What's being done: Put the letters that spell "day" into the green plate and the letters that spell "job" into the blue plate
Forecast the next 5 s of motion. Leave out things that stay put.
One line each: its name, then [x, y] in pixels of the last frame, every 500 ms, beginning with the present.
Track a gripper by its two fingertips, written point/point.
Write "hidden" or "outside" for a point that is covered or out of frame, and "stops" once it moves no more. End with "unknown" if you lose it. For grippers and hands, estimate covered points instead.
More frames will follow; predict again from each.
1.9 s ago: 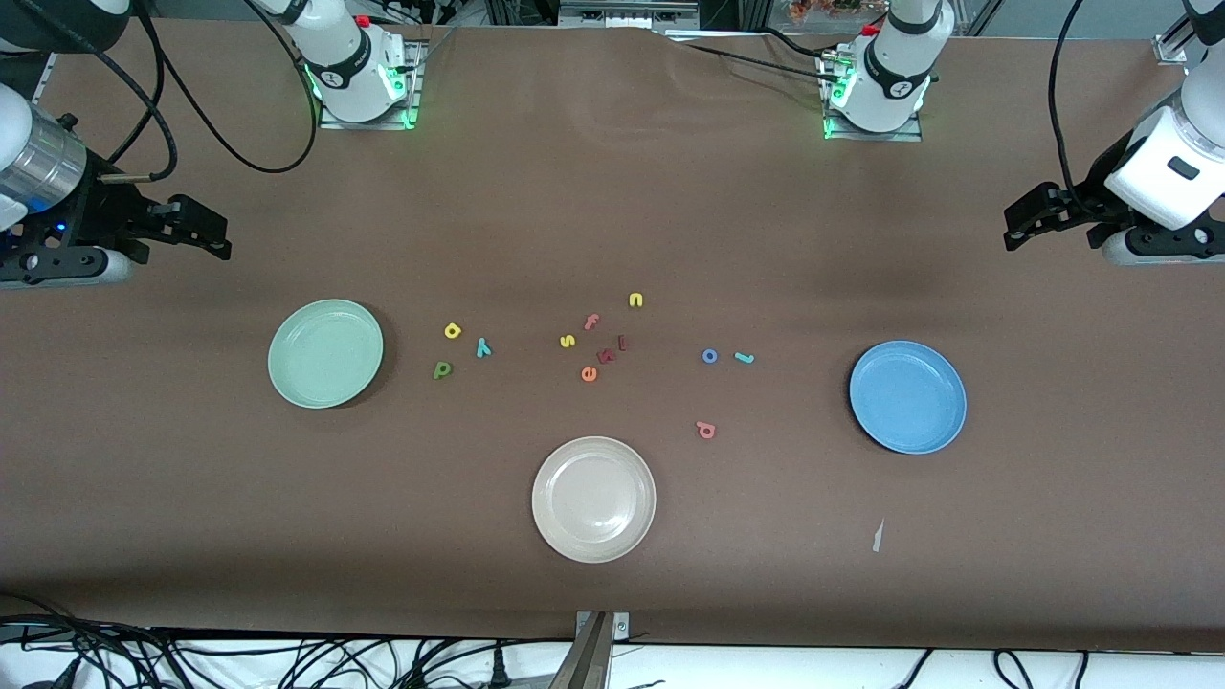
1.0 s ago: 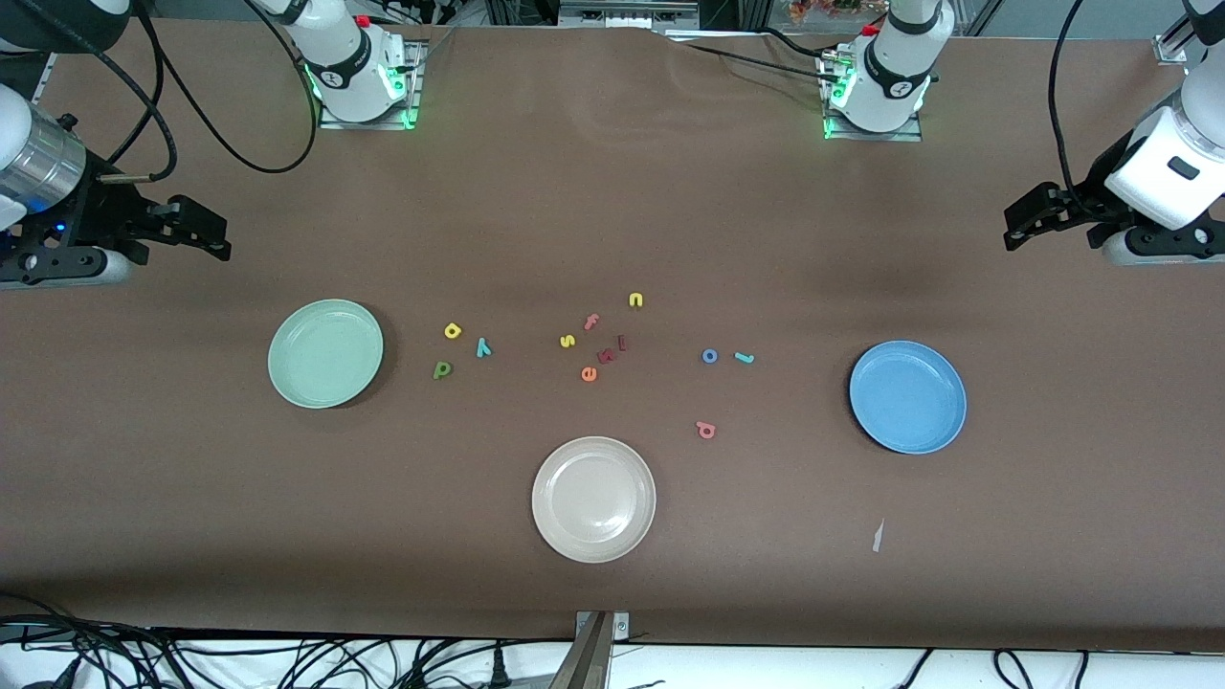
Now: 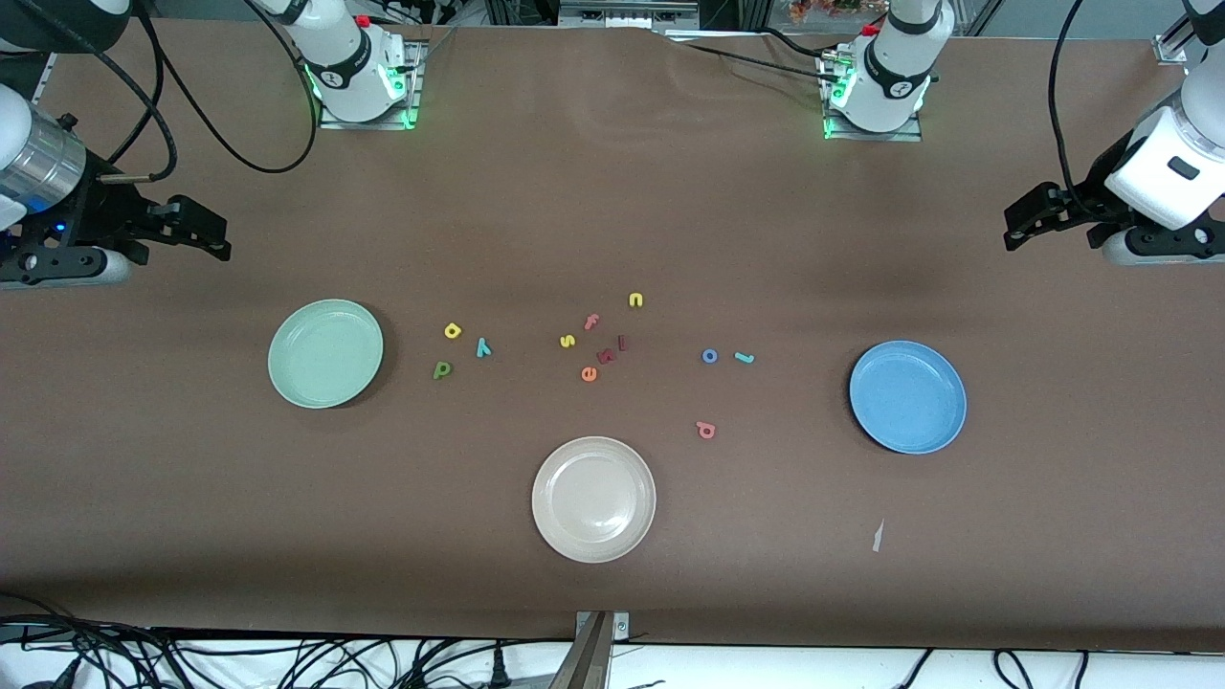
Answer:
robot's left gripper: [1008, 243]/[1085, 241] [1008, 243]/[1085, 241] [1008, 243]/[1084, 241] [1006, 243]/[1082, 241] [1005, 243]/[1082, 241] [1005, 243]/[1082, 241] [1005, 243]/[1082, 241] [1005, 243]/[1082, 241] [1005, 242]/[1082, 240] [1005, 242]/[1082, 240] [980, 246]/[1055, 247]

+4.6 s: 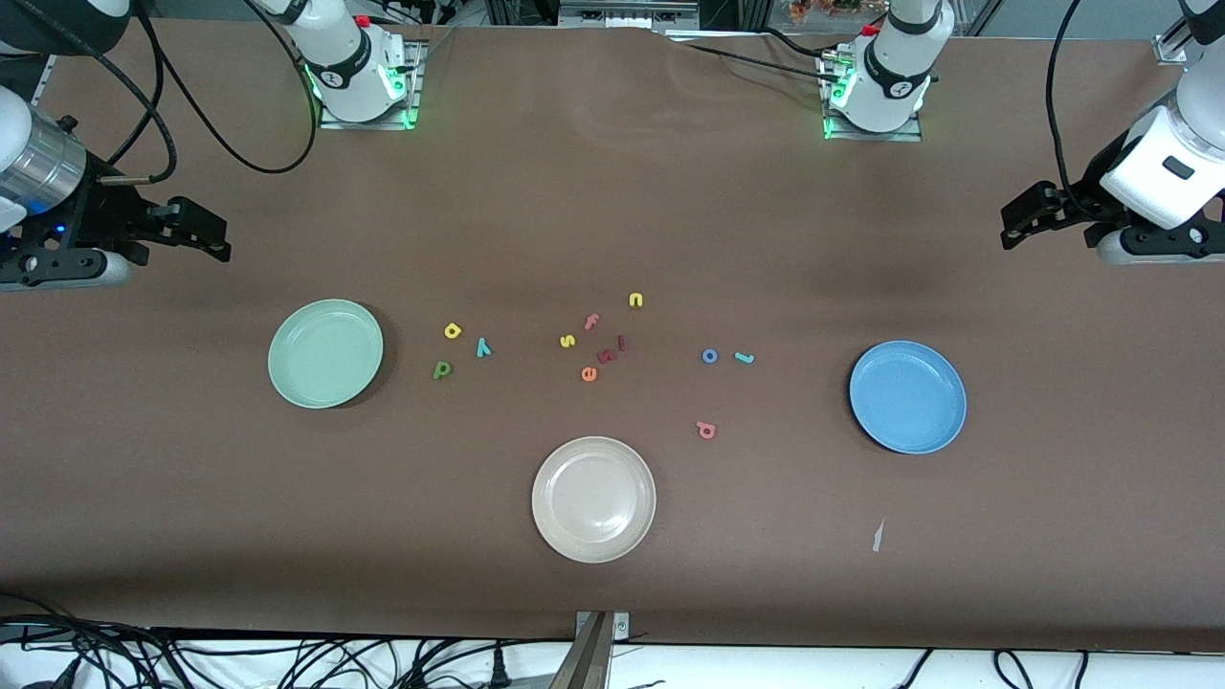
robot's left gripper: [1005, 242]/[1082, 240] [954, 250]/[1028, 254] [820, 322]/[885, 338] [746, 424]/[803, 441] [675, 440]/[723, 459] [677, 439]/[724, 457] [681, 416]/[723, 433] [685, 416]/[709, 426] [694, 411]/[711, 418] [760, 391]/[779, 400] [880, 394]/[898, 406]
robot's right gripper: [151, 258]/[225, 255] [151, 258]/[225, 255] [151, 259]/[225, 255] [231, 296]/[301, 287] [349, 345]/[408, 340] [379, 360]/[432, 362] [405, 371]/[453, 379] [415, 365]/[461, 373] [421, 361]/[464, 368] [425, 365]/[455, 370] [427, 367]/[450, 371]

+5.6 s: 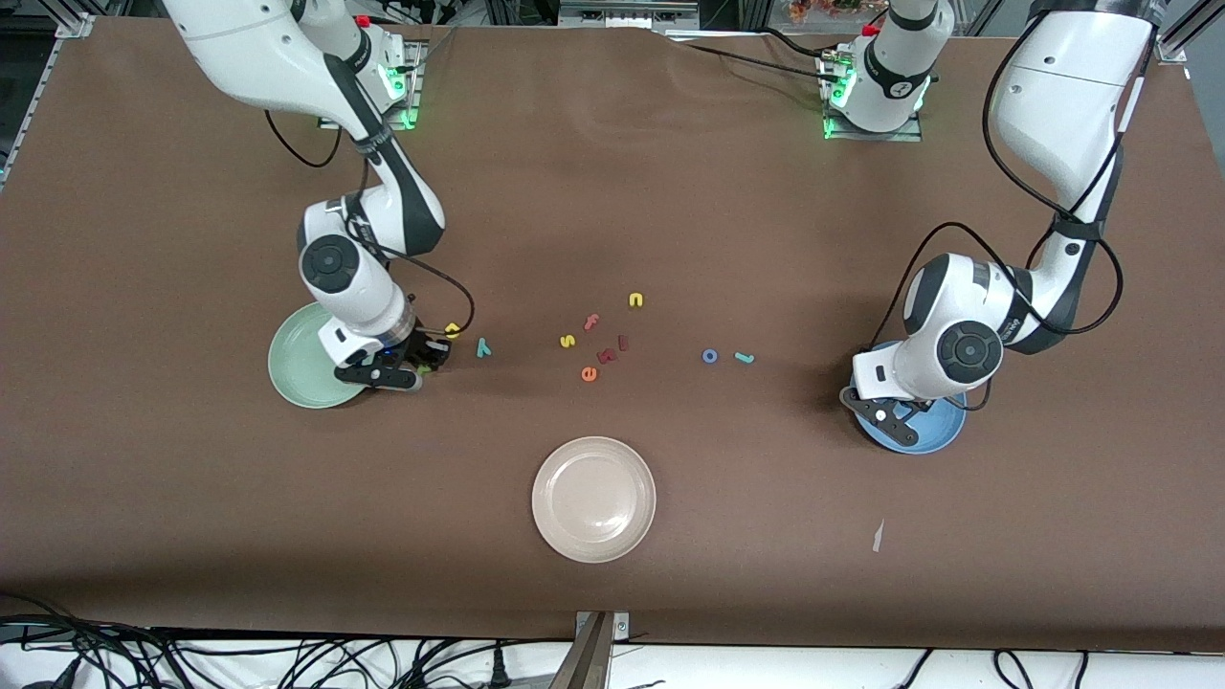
green letter d: [427, 366] hidden [320, 385] stops
yellow letter a: [452, 329] [452, 329] [452, 329] [452, 329] [452, 329] [451, 330] [449, 332] [447, 333] [379, 341] [325, 348] hidden
robot's left gripper: [868, 380]/[884, 391] [855, 373]/[898, 404] [796, 363]/[847, 382] [732, 346]/[782, 340] [740, 354]/[785, 334] [741, 360]/[775, 335] [737, 362]/[764, 340] [734, 366]/[755, 348] [738, 362]/[744, 357] [759, 362]/[765, 357] [835, 376]/[843, 372]
robot's right gripper: [420, 364]/[434, 366] [316, 344]/[336, 343] [321, 328]/[373, 328] [415, 319]/[463, 326] [415, 323]/[459, 333] [429, 322]/[468, 330] [437, 326]/[462, 332] [442, 330]/[456, 332] [350, 337]/[366, 337] [305, 334]/[345, 333] [408, 335]/[459, 340]

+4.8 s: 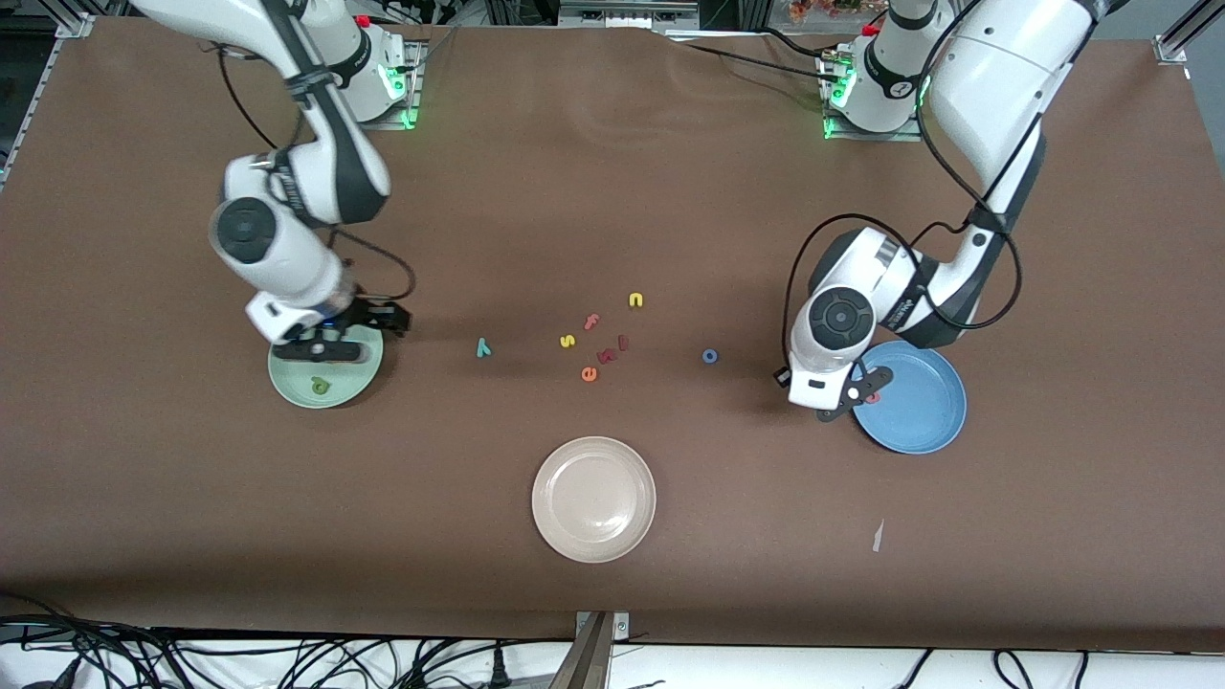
teal letter y: [482, 346] [482, 346] [482, 346] [482, 346] hidden hidden [337, 373] stops
robot's left gripper: [800, 368]/[807, 364] [884, 385]/[893, 382] [908, 379]/[922, 377] [864, 391]/[915, 387] [769, 363]/[823, 366] [689, 335]/[740, 336] [683, 343]/[731, 345] [689, 349]/[729, 352] [699, 351]/[720, 352] [711, 357]/[726, 357] [814, 372]/[831, 374]
robot's right gripper: [345, 330]/[397, 332] [435, 343]/[483, 349] [455, 345]/[499, 351] [469, 345]/[496, 349] [475, 348]/[491, 350] [447, 354]/[461, 355] [306, 348]/[326, 346] [272, 324]/[329, 322] [196, 261]/[266, 259] [153, 228]/[224, 227] [158, 225]/[230, 224]

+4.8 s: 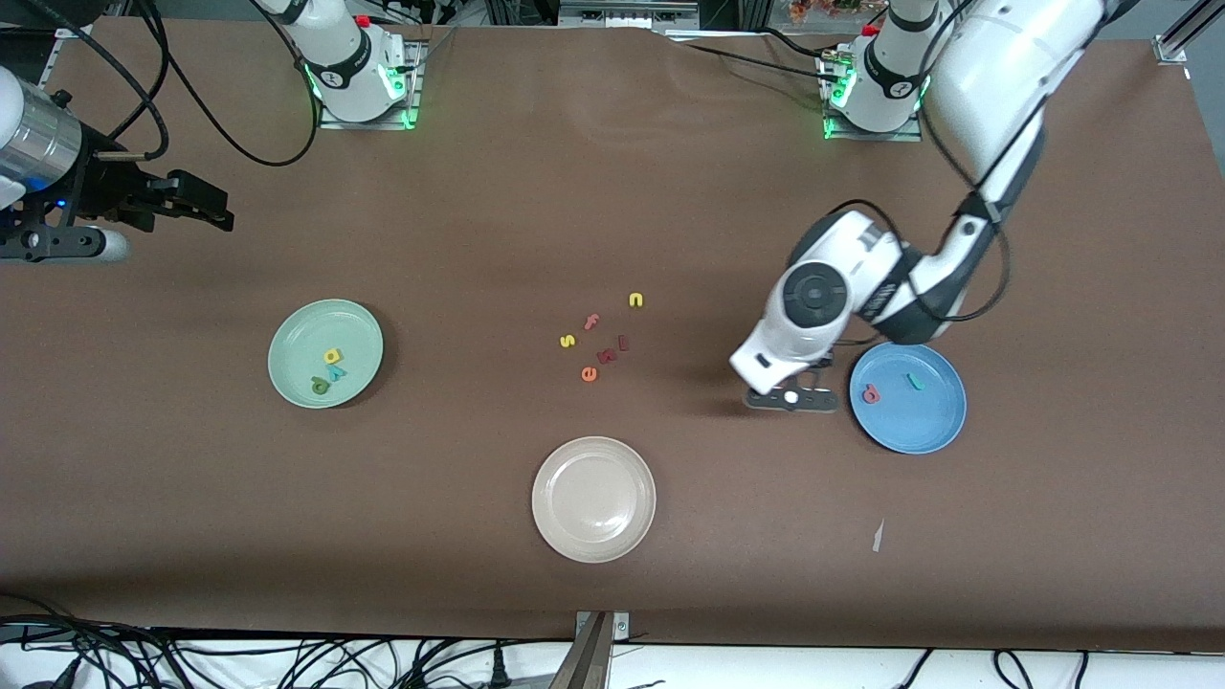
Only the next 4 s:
robot's left gripper: [770, 366]/[786, 367] [904, 380]/[921, 385] [902, 385]/[918, 389] [889, 389]/[916, 396] [906, 383]/[965, 398] [983, 336]/[1057, 347] [1035, 313]/[1117, 318] [1023, 305]/[1100, 307] [1020, 271]/[1098, 273]

